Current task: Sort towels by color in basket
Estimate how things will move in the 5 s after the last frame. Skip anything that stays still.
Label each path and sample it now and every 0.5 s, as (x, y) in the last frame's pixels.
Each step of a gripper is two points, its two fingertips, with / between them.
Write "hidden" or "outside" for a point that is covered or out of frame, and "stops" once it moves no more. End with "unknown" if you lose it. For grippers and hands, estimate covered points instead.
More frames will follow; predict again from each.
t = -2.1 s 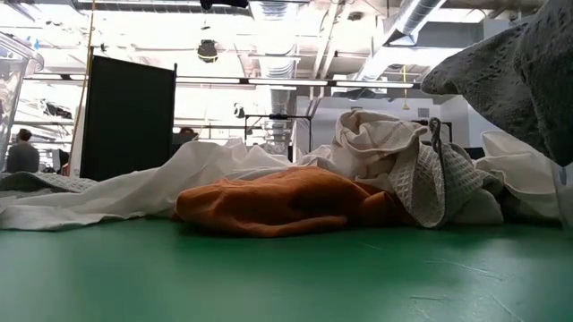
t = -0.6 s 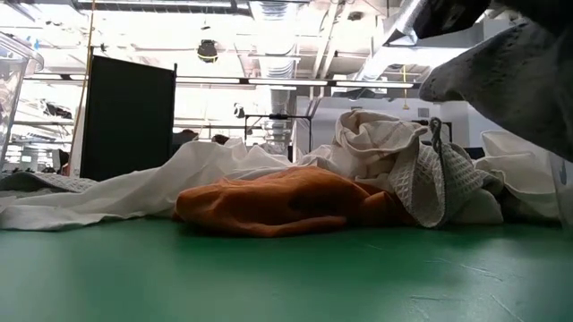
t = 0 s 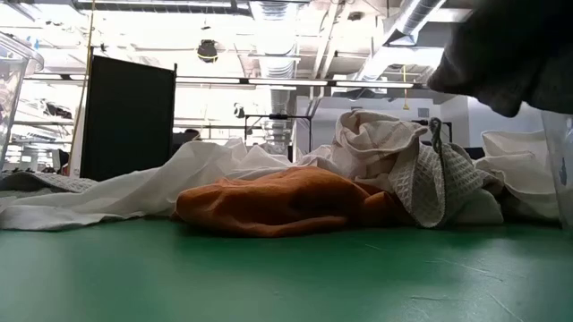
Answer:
dark gray towel: (515, 58) (509, 54) (519, 55) (539, 52) (539, 60) (539, 63) (539, 70) (535, 73) (541, 66) (560, 52) hidden
robot's right gripper: outside outside outside outside outside outside (544, 58)/(546, 64) (502, 65)/(506, 71) (532, 49)/(532, 49) outside outside

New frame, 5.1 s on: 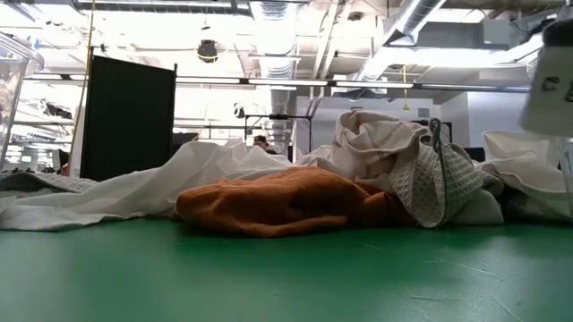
clear plastic bin: (562, 130) (562, 130) (563, 127) (564, 125) (565, 122) (567, 109) (570, 85) stops
robot's right gripper: outside outside outside outside outside/(534, 4) outside outside outside outside outside outside

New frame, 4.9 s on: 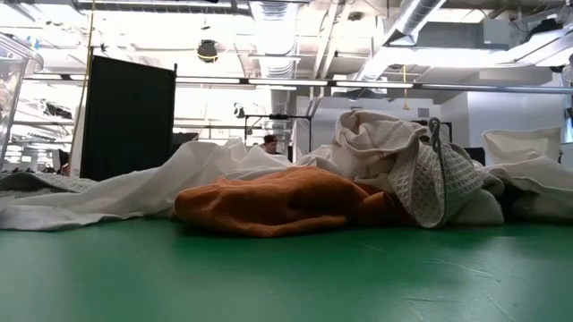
robot's left gripper: (216, 2)/outside (216, 6)/outside (215, 6)/outside (215, 6)/outside (215, 6)/outside (226, 12)/outside (259, 51)/(256, 39) (269, 65)/(265, 52) (262, 67)/(254, 53) (244, 52)/(233, 34) (237, 49)/(226, 34)

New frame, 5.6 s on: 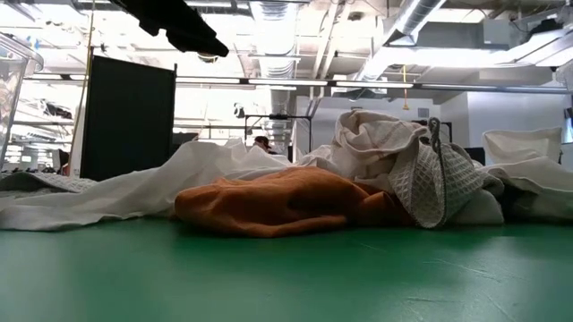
white towel: (166, 186) (166, 186) (166, 186) (166, 186) (166, 186) (173, 180) (192, 122) (127, 8) (17, 13) (55, 44) (47, 45)
robot's left gripper: (226, 49)/(215, 35) (222, 56)/(211, 43) (221, 54)/(209, 41) (220, 48)/(202, 33) (208, 110)/(197, 101) (221, 173)/(212, 178) (230, 52)/(230, 52) outside outside outside outside
robot's right gripper: outside outside outside (538, 29)/(539, 33) (381, 17)/(385, 18) (372, 44)/(376, 44) (376, 38)/(380, 38) (368, 54)/(372, 52) (367, 58)/(371, 56) (374, 51)/(378, 50) (374, 57)/(378, 56)

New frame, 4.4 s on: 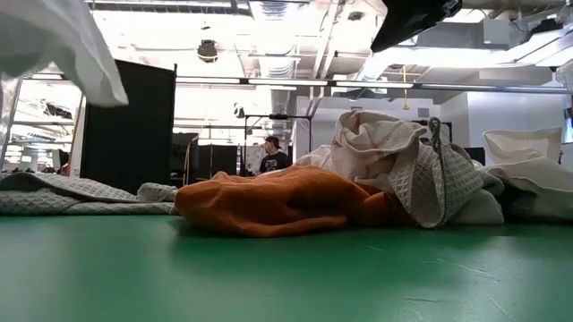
white towel: (56, 43) (52, 49) (25, 29) (24, 32) (24, 36) (20, 58) (20, 109) stops
clear plastic bin: (11, 103) (11, 103) (11, 103) (19, 108) (27, 113) stops
robot's left gripper: outside outside outside outside outside outside outside (205, 47)/(199, 40) (261, 109)/(256, 105) (304, 148)/(303, 147) (319, 161)/(318, 159)
robot's right gripper: (370, 50)/(374, 49) (374, 56)/(378, 56) (372, 61)/(377, 60) (362, 59)/(367, 58) (361, 52)/(365, 53) (361, 51)/(365, 51) (358, 51)/(363, 51) (365, 52)/(370, 52) (384, 41)/(388, 41) (433, 47)/(435, 46) (429, 50)/(431, 49)

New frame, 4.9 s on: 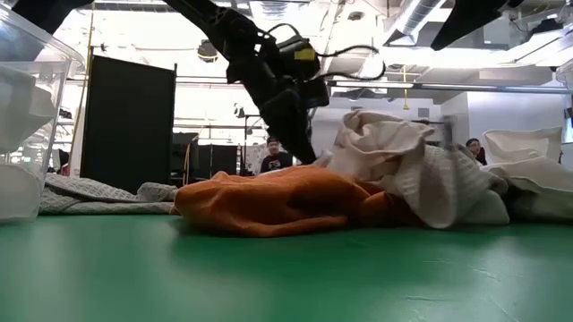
cream plaid towel: (372, 152) (365, 145) (268, 75) (159, 59) (93, 83) (62, 110) (49, 117) (47, 114) stops
light gray waffle towel: (444, 182) (453, 185) (454, 196) stops
robot's left gripper: (315, 166)/(313, 163) (337, 99)/(337, 99) outside outside outside outside outside outside outside outside outside
robot's right gripper: (430, 50)/(432, 49) (428, 49)/(430, 48) (418, 43)/(421, 42) (407, 52)/(411, 51) (403, 57)/(408, 56) (402, 59)/(407, 57) (402, 59)/(407, 58) (402, 59)/(406, 58) (401, 59)/(406, 58) (398, 62)/(402, 61) (365, 54)/(369, 54)

